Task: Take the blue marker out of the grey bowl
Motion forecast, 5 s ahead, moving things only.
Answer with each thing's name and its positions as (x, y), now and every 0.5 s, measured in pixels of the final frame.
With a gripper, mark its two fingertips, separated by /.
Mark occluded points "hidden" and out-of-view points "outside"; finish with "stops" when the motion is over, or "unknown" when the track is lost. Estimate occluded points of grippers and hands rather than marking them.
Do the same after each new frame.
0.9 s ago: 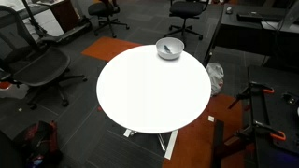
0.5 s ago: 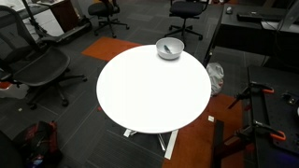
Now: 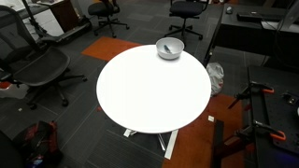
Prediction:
gripper: outside outside outside outside (189, 6)/(173, 7) (188, 19)/(173, 21) (183, 29)/(169, 30) (182, 36)/(168, 38) (180, 40)/(166, 43) (177, 44)/(164, 46) (175, 46)/(163, 49)

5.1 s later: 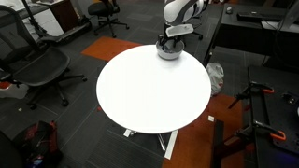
blue marker: (167, 49) (168, 50) (169, 50) (169, 39) (168, 32) (160, 34) (154, 39) (151, 51) (148, 63) (147, 69) (147, 69)
gripper: (174, 47)/(164, 49) (170, 49)/(167, 50) (169, 47)/(166, 48) (167, 33)/(164, 33) (166, 23)/(163, 24) (156, 23)/(153, 24) (145, 32)/(142, 33) (142, 45)/(139, 46) (143, 57)/(140, 58) (144, 56)/(136, 60) (143, 39)/(129, 45)

